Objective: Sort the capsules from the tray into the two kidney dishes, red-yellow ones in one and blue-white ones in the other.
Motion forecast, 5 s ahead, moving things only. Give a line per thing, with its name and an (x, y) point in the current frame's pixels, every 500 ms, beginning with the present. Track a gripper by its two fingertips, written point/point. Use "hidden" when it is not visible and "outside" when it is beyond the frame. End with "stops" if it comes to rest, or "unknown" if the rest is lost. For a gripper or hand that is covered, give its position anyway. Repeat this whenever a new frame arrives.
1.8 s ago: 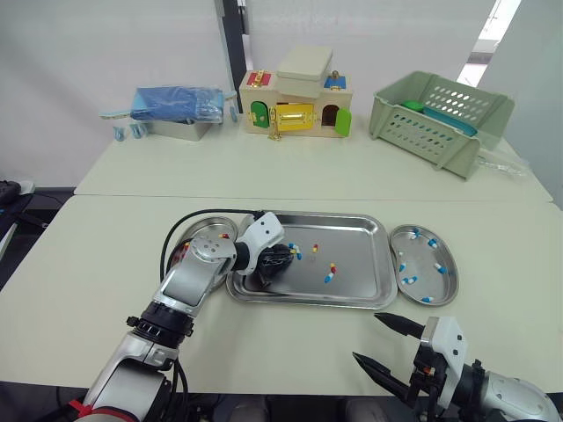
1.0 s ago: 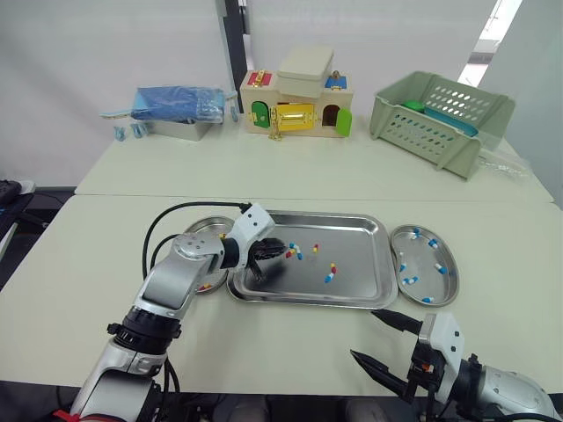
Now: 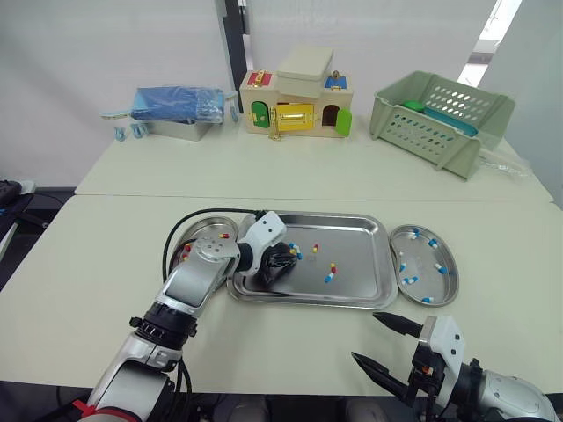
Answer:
red-yellow capsule: (292, 253) (264, 252) (237, 250) (210, 253) hidden (180, 249) stops
left gripper: (293, 252)/(296, 257) (265, 250)/(269, 254) (238, 248)/(241, 251) (210, 251)/(213, 253) (200, 240)/(224, 259) (148, 258)/(172, 285) (63, 305)/(95, 332) (56, 313)/(90, 340) (146, 304)/(169, 344) (198, 317)/(220, 368) (196, 322)/(224, 367)
right gripper: (371, 314)/(351, 353) (369, 315)/(350, 355) (367, 316)/(350, 358) (365, 316)/(350, 360) (365, 316)/(350, 360) (391, 315)/(379, 357) (471, 301)/(461, 336) (498, 295)/(487, 326) (500, 293)/(489, 324) (481, 285)/(471, 317) (403, 253)/(395, 286)

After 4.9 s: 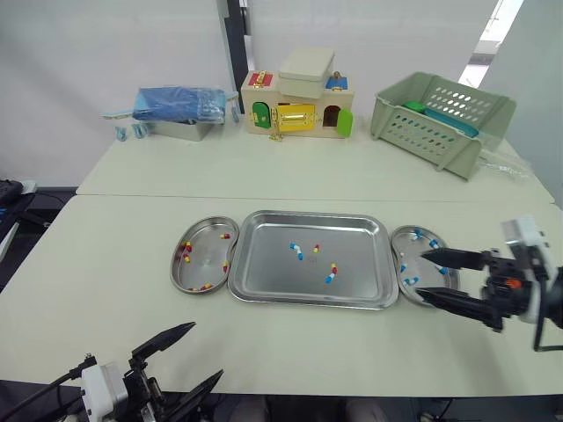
blue-white capsule: (300, 255) (300, 255) (298, 254) (295, 254) hidden hidden hidden (293, 255) (296, 253) (303, 251) (311, 250)
left gripper: (196, 323)/(223, 369) (195, 317)/(226, 359) (194, 312)/(228, 352) (194, 312)/(229, 350) (194, 312)/(229, 348) (194, 308)/(229, 344) (193, 307)/(229, 341) (192, 307)/(229, 340) (193, 304)/(230, 338) (197, 304)/(232, 340) (201, 304)/(235, 342)
right gripper: (421, 255)/(414, 289) (335, 245)/(319, 274) (301, 242)/(283, 267) (302, 243)/(284, 267) (302, 244)/(285, 265) (298, 245)/(284, 262) (296, 248)/(283, 261) (295, 251)/(286, 260) (298, 251)/(293, 255) (305, 249)/(301, 254) (312, 247)/(310, 252)

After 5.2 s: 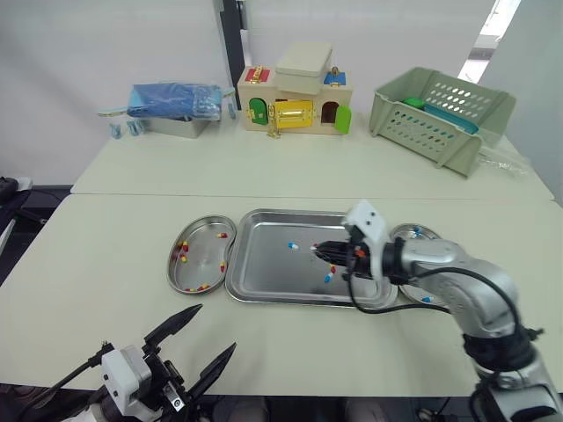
blue-white capsule: (314, 249) (391, 257) (430, 264) (413, 268) (402, 270) (402, 270) (403, 270) (404, 270) hidden hidden hidden
left gripper: (202, 304)/(236, 343) (223, 306)/(247, 353) (229, 307)/(250, 357) (214, 308)/(240, 352) (204, 308)/(234, 348) (203, 306)/(233, 347) (200, 309)/(231, 349) stops
right gripper: (315, 246)/(313, 251) (394, 253)/(390, 257) (457, 254)/(447, 261) (499, 249)/(477, 260) (515, 241)/(489, 258) (467, 230)/(447, 255) (337, 218)/(326, 250) (306, 221)/(291, 247) (299, 229)/(283, 252) (292, 237)/(278, 256) (290, 243)/(284, 251)

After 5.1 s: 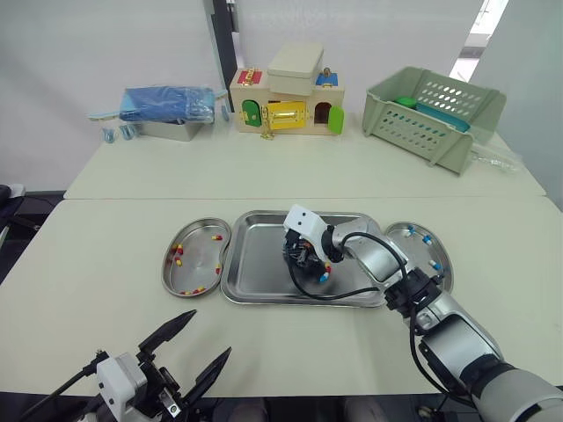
blue-white capsule: (288, 247) (286, 246) (395, 237) (434, 256) (420, 258) (408, 255) stops
left gripper: (197, 309)/(231, 346) (198, 309)/(232, 346) (220, 311)/(247, 357) (231, 312)/(255, 363) (234, 313)/(255, 365) (197, 299)/(224, 342) (135, 275)/(171, 305) (66, 281)/(109, 302) (135, 254)/(167, 279) (239, 216)/(257, 250) (288, 229)/(316, 251)
right gripper: (289, 244)/(285, 250) (287, 244)/(283, 248) (395, 235)/(392, 239) (434, 254)/(432, 258) (438, 254)/(427, 268) (459, 255)/(442, 275) (492, 259)/(473, 283) (490, 271)/(477, 300) (465, 288)/(447, 320) (435, 307)/(410, 339) (423, 303)/(393, 331)

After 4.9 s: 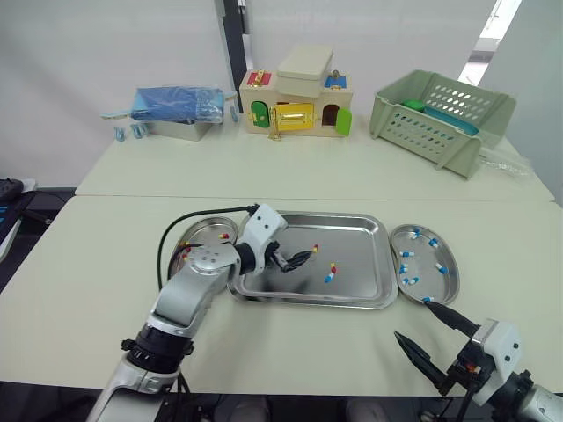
red-yellow capsule: (316, 249) (316, 249) (316, 248) (313, 243) (297, 237) (227, 229) (208, 236) hidden (200, 255) stops
left gripper: (285, 228)/(313, 251) (300, 234)/(327, 249) (308, 241)/(322, 247) (310, 241)/(315, 244) (295, 235)/(299, 239) (225, 227)/(230, 231) (206, 235)/(210, 237) (195, 236)/(217, 238) (179, 239)/(212, 247) (119, 266)/(150, 285) (83, 292)/(114, 315)
right gripper: (423, 302)/(393, 331) (422, 307)/(392, 334) (421, 307)/(391, 335) (420, 307)/(390, 334) (415, 309)/(387, 339) (403, 310)/(379, 347) (397, 309)/(376, 349) (398, 309)/(376, 347) (408, 308)/(388, 345) (455, 308)/(436, 342) (488, 297)/(472, 327)

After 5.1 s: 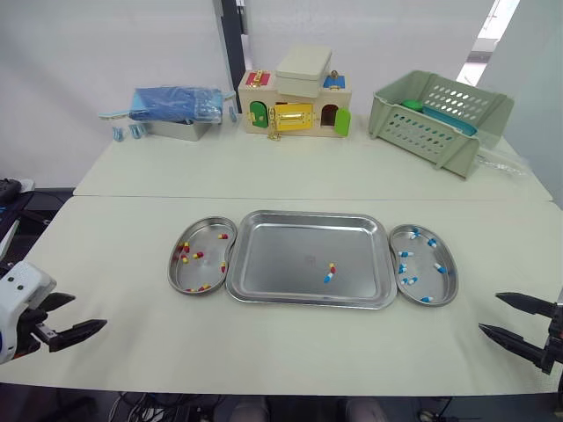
blue-white capsule: (328, 278) (328, 278) (328, 278) (328, 278) (328, 278) (326, 277) (326, 277) (325, 278) (325, 278) (320, 271) (407, 263)
left gripper: (76, 297)/(107, 321) (143, 302)/(168, 341) (210, 308)/(228, 361) (216, 319)/(236, 373) (216, 323)/(239, 376) (218, 316)/(242, 368) (218, 316)/(243, 367) (218, 316)/(244, 365) (218, 316)/(245, 363) (222, 315)/(247, 365) (253, 311)/(267, 374)
right gripper: (495, 295)/(479, 324) (450, 269)/(442, 306) (406, 244)/(406, 288) (323, 241)/(342, 282) (317, 262)/(332, 283) (319, 268)/(328, 283) (320, 270)/(328, 282) (322, 273)/(328, 281) (323, 275)/(327, 280) (318, 268)/(322, 273) (407, 260)/(407, 267)

